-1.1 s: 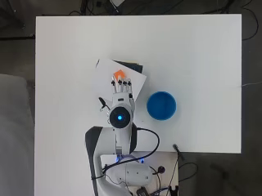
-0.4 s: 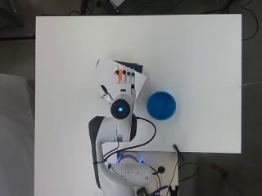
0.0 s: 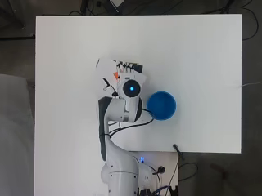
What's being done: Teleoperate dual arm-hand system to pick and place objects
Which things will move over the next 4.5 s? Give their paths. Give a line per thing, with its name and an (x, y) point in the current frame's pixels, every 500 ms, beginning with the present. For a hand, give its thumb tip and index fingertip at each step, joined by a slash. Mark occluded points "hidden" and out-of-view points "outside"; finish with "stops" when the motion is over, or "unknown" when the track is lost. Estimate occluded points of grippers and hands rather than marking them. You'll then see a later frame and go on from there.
orange cube: (120, 76) (120, 76) (120, 76) (115, 74) (142, 82) (155, 90) (159, 98) hidden hidden hidden
five-fingered robot hand: (104, 78)/(117, 62) (103, 81)/(116, 66) (107, 72)/(119, 60) (108, 73)/(113, 67) (135, 79)/(142, 73) (148, 86)/(157, 81) (152, 95)/(161, 90) (159, 88)/(171, 79) (155, 77)/(170, 63) (139, 71)/(153, 53)

